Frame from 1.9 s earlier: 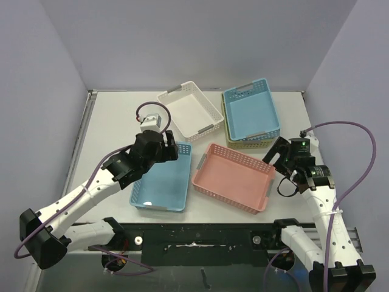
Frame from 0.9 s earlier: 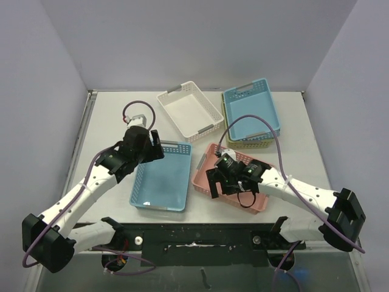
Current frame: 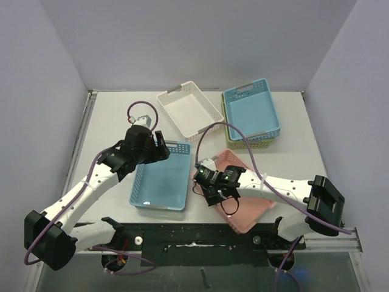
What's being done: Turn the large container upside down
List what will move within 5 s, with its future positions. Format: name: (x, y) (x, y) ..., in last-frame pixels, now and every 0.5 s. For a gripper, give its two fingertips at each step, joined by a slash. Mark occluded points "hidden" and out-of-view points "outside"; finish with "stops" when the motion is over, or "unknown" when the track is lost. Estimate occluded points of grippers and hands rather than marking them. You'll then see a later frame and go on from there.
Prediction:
pink basket: (234, 190) (228, 193) (207, 161) (202, 174) (207, 180) (213, 182) (216, 190) (217, 194) stops
blue basket: (162, 176) (162, 176) (162, 176) (161, 176) (160, 176) (160, 176) (158, 176) (158, 174) (160, 168) (172, 150) (174, 163)
robot's left gripper: (155, 155)/(169, 152) (154, 150)/(168, 147) (146, 136)/(158, 131) (150, 139)/(162, 135) (154, 143)/(166, 139) (157, 144)/(168, 141) (165, 148)/(176, 145) (182, 168)/(193, 170) (184, 166)/(184, 166) (175, 137)/(175, 137) (175, 149)/(175, 149)
robot's right gripper: (210, 201)/(212, 201) (203, 187)/(204, 187) (200, 148)/(200, 148) (195, 158)/(195, 159) (214, 165)/(215, 167) (237, 172)/(241, 178) (255, 166)/(264, 174) (244, 170)/(256, 176) (247, 169)/(260, 176) stops

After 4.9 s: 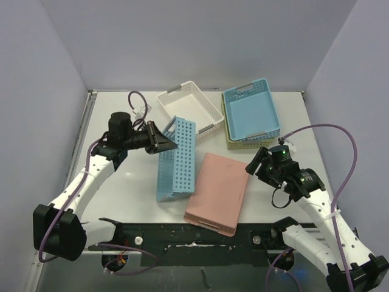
pink basket: (217, 194) (217, 194) (217, 194) (217, 194) (217, 194) (213, 195) (177, 190) (157, 184) stops
blue basket: (176, 160) (169, 170) (161, 173) (156, 168) (148, 173) (143, 179) (125, 178) (101, 177) stops
blue basket: (251, 111) (251, 111) (251, 111) (251, 111) (251, 111) (251, 111) (251, 111) (251, 111) (251, 111) (253, 112) (268, 101)
robot's left gripper: (177, 145)/(177, 145) (165, 151)/(165, 151) (153, 157)/(153, 157) (137, 153)/(139, 152) (104, 170)/(120, 162) (136, 151)/(153, 147) (146, 138)/(163, 133) (133, 127)/(150, 120) (162, 141)/(178, 138) (168, 146)/(183, 143) (173, 146)/(187, 143)
robot's right gripper: (247, 168)/(260, 176) (247, 168)/(259, 176) (244, 168)/(257, 174) (242, 166)/(255, 173) (241, 166)/(254, 173) (240, 184)/(255, 192) (189, 185)/(205, 188) (195, 148)/(211, 151) (262, 121)/(283, 127) (278, 116)/(288, 118) (287, 116)/(287, 116)

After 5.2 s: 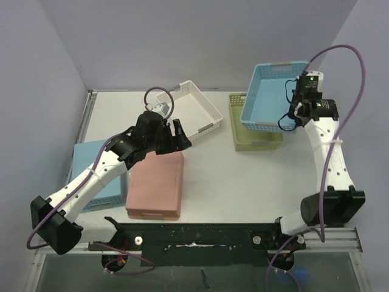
blue basket: (274, 97) (240, 134) (225, 170) (221, 179) (221, 179) (223, 176) (199, 171) (201, 176) (215, 177) (215, 184) (215, 185)
robot's left gripper: (176, 147)/(191, 144) (170, 143)/(185, 140) (156, 139)/(169, 135) (157, 142)/(170, 138) (155, 146)/(168, 141) (152, 147)/(166, 141) (140, 137)/(154, 131) (142, 137)/(156, 132) (145, 138)/(158, 133) (155, 138)/(169, 134) (154, 122)/(170, 118)
robot's right gripper: (297, 115)/(297, 115) (265, 157)/(266, 157) (249, 187)/(252, 188) (212, 181)/(230, 181) (193, 171)/(201, 171) (197, 174)/(198, 174) (184, 160)/(185, 160) (205, 167)/(205, 168) (229, 168)/(233, 173) (234, 179)/(244, 188) (244, 170)/(260, 180)

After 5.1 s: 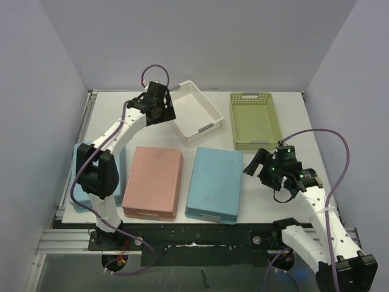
white basket: (190, 111) (190, 113) (184, 102) (194, 88) (188, 83) (158, 91) (127, 100) (131, 105) (132, 112) (136, 120) (137, 121)
robot's left gripper: (155, 122)/(171, 118) (170, 125)/(176, 123) (167, 115)/(167, 115) (173, 102)/(173, 102) (170, 101)/(170, 101) (136, 99)/(136, 99) (116, 102)/(116, 102) (122, 99)/(125, 104) (129, 96)/(135, 102) (145, 77)/(159, 81) (145, 104)/(158, 103)
robot's right gripper: (245, 171)/(261, 181) (245, 172)/(261, 182) (243, 172)/(259, 183) (245, 148)/(261, 158) (244, 128)/(260, 137) (248, 135)/(264, 146) (243, 140)/(258, 150) (241, 142)/(257, 152) stops

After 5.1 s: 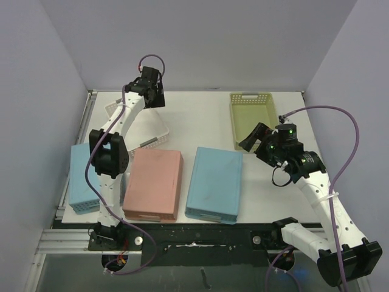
blue basket: (97, 177) (96, 177) (95, 178) (95, 178) (95, 178) (89, 181) (84, 183) stops
white basket: (137, 121) (141, 118) (173, 104) (195, 107) (188, 117) (172, 118) (164, 118) (161, 119) (154, 119) stops
green basket: (255, 121) (255, 121) (255, 121) (255, 121) (255, 121) (255, 121) (255, 121) (255, 121) (255, 121) (249, 110) (230, 82)
robot's left gripper: (146, 107)/(159, 106) (158, 118)/(160, 118) (179, 106)/(180, 106) (196, 98)/(196, 98) (176, 109)/(176, 109) (151, 123)/(147, 114) (144, 109)/(147, 99) (128, 111)/(140, 104) (127, 114)/(143, 109) (134, 120)/(151, 117) (133, 121)/(150, 117)
robot's right gripper: (240, 144)/(256, 154) (239, 145)/(255, 155) (239, 145)/(255, 155) (243, 145)/(259, 155) (244, 148)/(259, 158) (242, 149)/(258, 159) (247, 129)/(267, 137) (235, 128)/(254, 130) (228, 126)/(241, 126) (231, 118)/(231, 118) (217, 87)/(217, 88)

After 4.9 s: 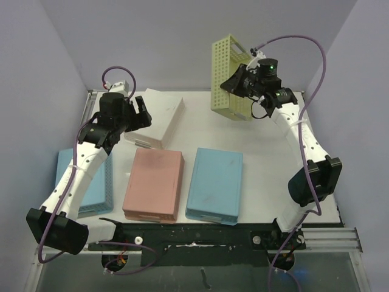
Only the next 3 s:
green basket: (232, 78) (223, 96) (235, 111) (257, 125) (272, 132) stops
robot's left gripper: (133, 121)/(150, 117) (134, 123)/(151, 119) (134, 123)/(151, 120) (136, 124)/(153, 121) (148, 127)/(164, 125) (154, 131)/(170, 131) (148, 134)/(165, 133)
robot's right gripper: (222, 86)/(222, 86) (219, 100)/(219, 100) (243, 113)/(243, 114) (284, 121)/(284, 132) (302, 131)/(316, 146) (267, 119)/(290, 126) (278, 135)/(302, 143)

